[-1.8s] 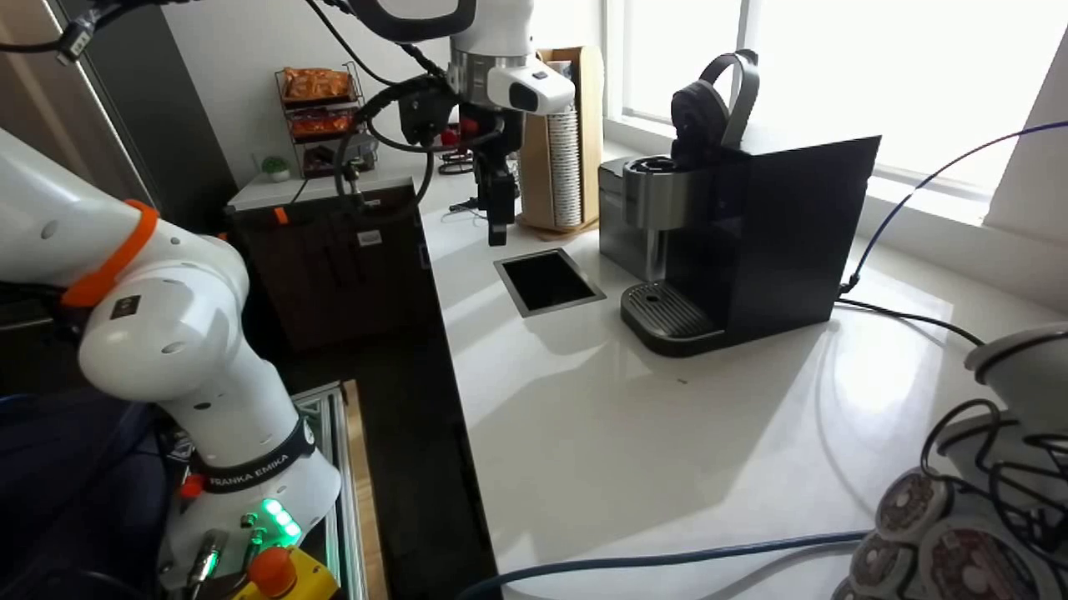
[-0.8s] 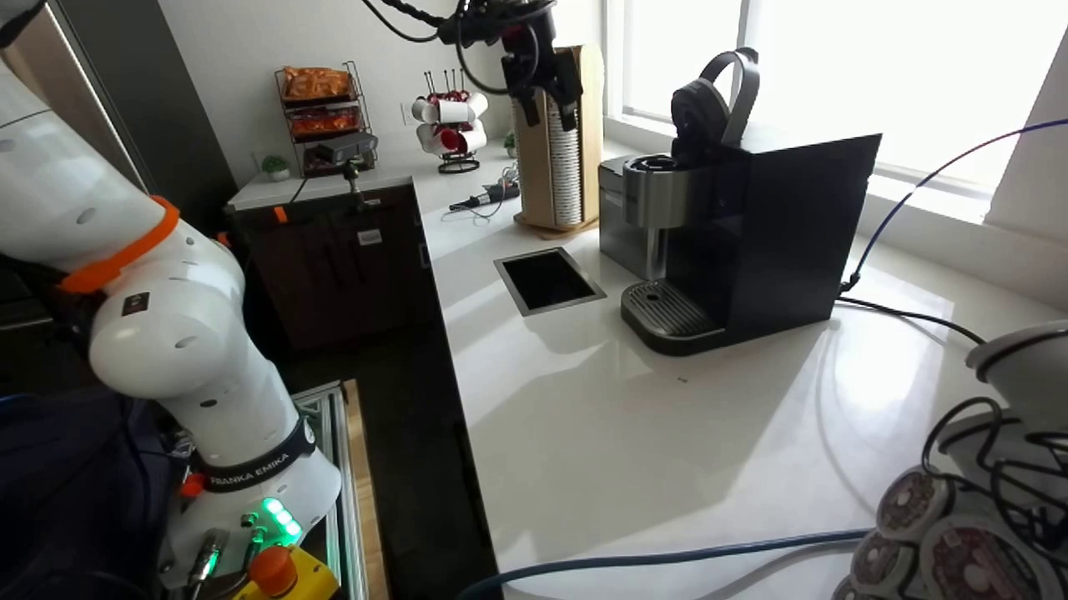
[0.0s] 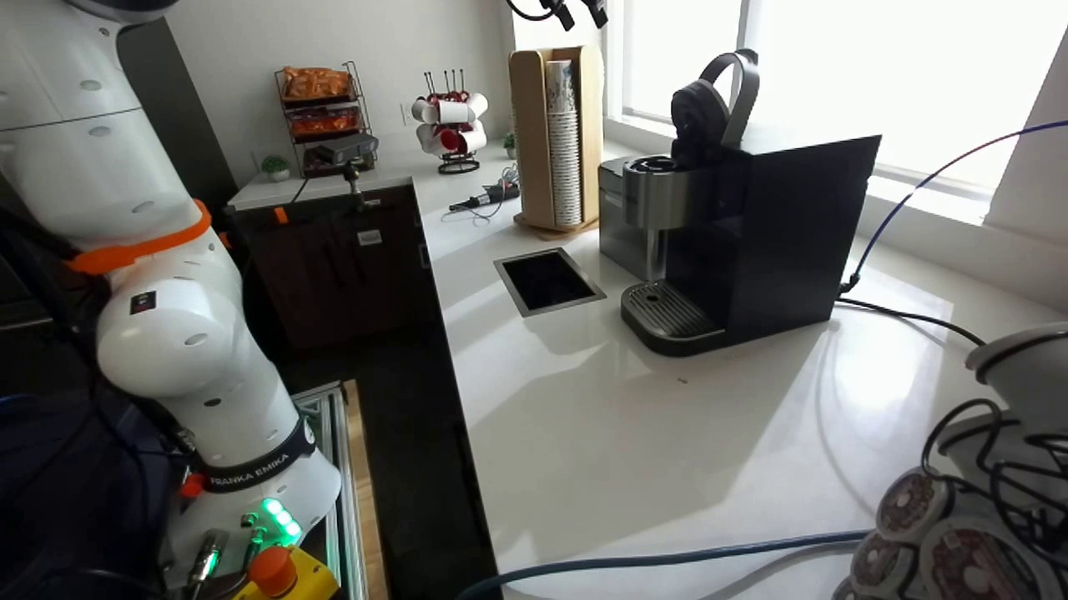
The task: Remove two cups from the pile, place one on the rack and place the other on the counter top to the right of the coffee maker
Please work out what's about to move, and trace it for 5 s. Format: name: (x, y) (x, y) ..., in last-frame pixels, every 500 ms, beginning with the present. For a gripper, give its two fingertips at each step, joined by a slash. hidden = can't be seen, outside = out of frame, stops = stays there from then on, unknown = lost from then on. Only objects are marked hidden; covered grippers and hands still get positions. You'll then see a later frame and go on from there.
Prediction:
gripper: (604, 24)/(573, 28) (607, 29)/(574, 33) (588, 49)/(555, 52) (579, 26)/(546, 29) (590, 49)/(565, 42) (571, 52)/(552, 36) (574, 59)/(563, 42) (576, 74)/(568, 61) (568, 65)/(567, 63) (566, 61)/(565, 60) (562, 48)/(561, 47)

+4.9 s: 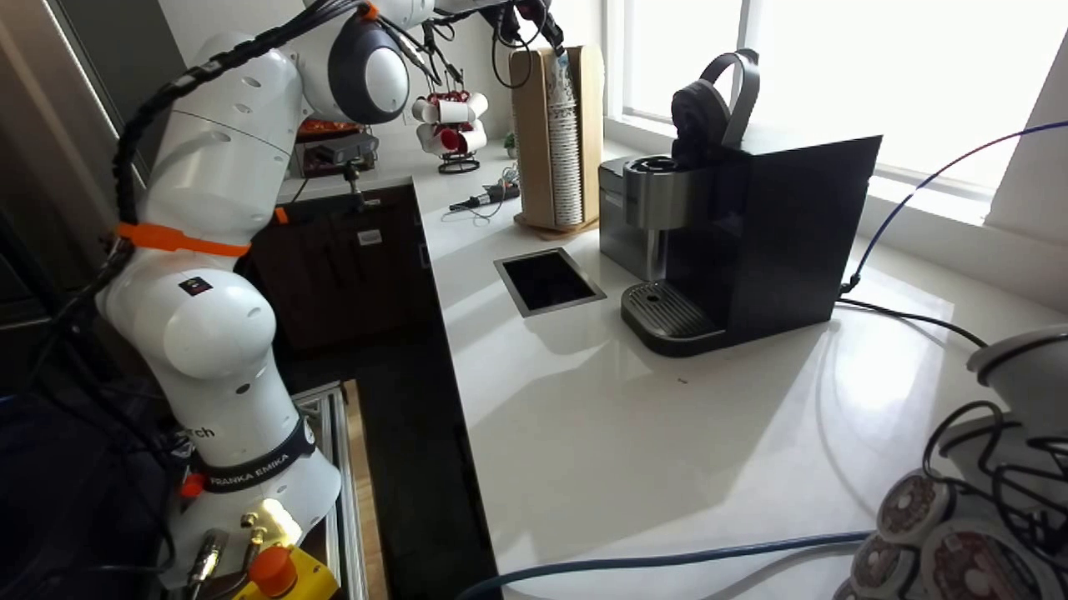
patterned paper cup: (561, 77) (558, 63) (557, 57) (557, 51) (558, 40) (559, 30) (558, 26) (555, 41) (554, 42) (558, 75) (559, 85)
patterned paper cup: (561, 82) (558, 68) (557, 62) (557, 56) (558, 45) (559, 34) (558, 31) (555, 46) (554, 47) (558, 80) (559, 90)
gripper: (563, 53)/(562, 52) (564, 33)/(563, 32) (568, 22)/(567, 21) (568, 23)/(566, 22) (567, 21)/(567, 20) outside outside (575, 12)/(574, 11) (562, 13)/(561, 12) (562, 20)/(561, 20) (572, 38)/(564, 35)

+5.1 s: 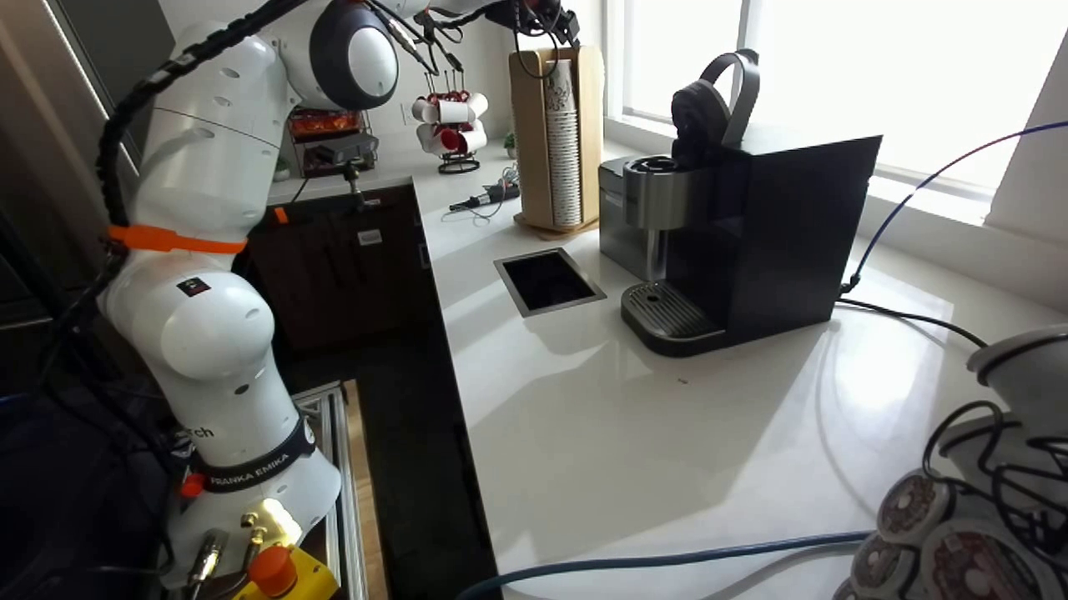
patterned paper cup: (559, 85) (559, 85) (559, 85) (559, 85) (558, 86) (557, 83) (556, 77) (556, 65) (556, 47) (551, 27) (546, 20)
patterned paper cup: (559, 90) (559, 90) (559, 90) (559, 90) (559, 90) (558, 87) (557, 82) (557, 70) (556, 52) (550, 32) (545, 25)
gripper: (579, 46)/(567, 41) (583, 56)/(562, 46) (577, 55)/(556, 43) (579, 72)/(563, 57) (568, 70)/(562, 63) (566, 64)/(564, 62) (563, 51)/(562, 50) (565, 40)/(563, 39) (569, 17)/(567, 16) outside outside

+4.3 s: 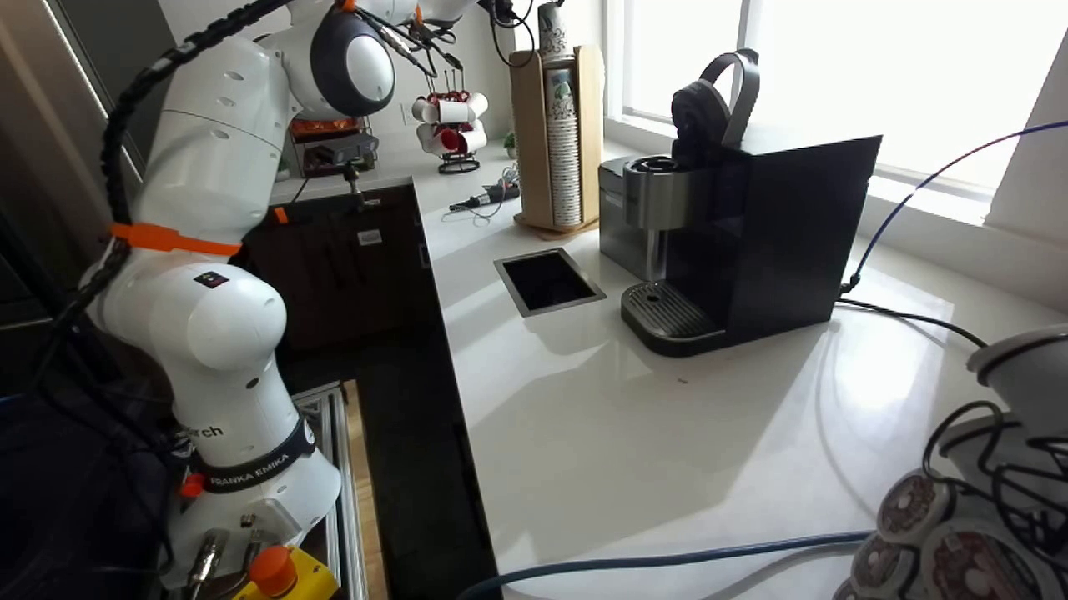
patterned paper cup: (552, 30) (547, 22) (542, 15) (543, 16) (537, 18) (529, 21) (525, 16) hidden hidden hidden (562, 0)
patterned paper cup: (552, 35) (546, 27) (541, 20) (542, 21) (537, 22) (529, 24) stops

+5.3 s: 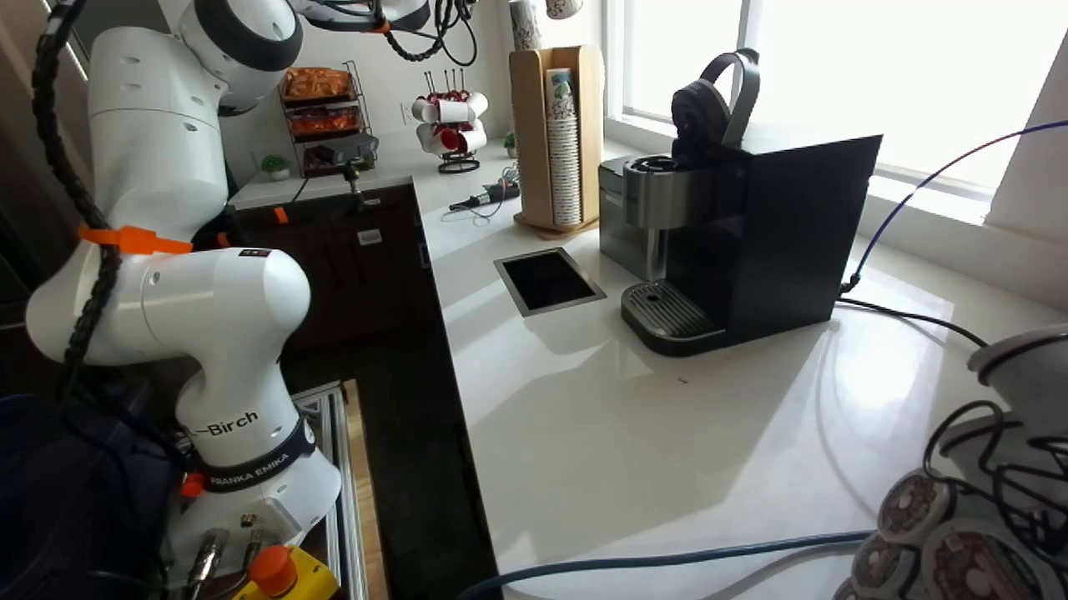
patterned paper cup: (562, 0) (580, 3) (546, 48) (524, 101) (503, 155) (485, 223) (483, 257) (522, 304) (544, 348) (584, 380) (615, 407)
gripper: outside outside (523, 14)/(524, 14) (484, 83)/(485, 83) (478, 100)/(480, 100) (446, 185)/(448, 185) (440, 217)/(442, 217) (478, 246)/(480, 245) (509, 308)/(510, 308) (556, 327)/(558, 327) (602, 362)/(603, 362)

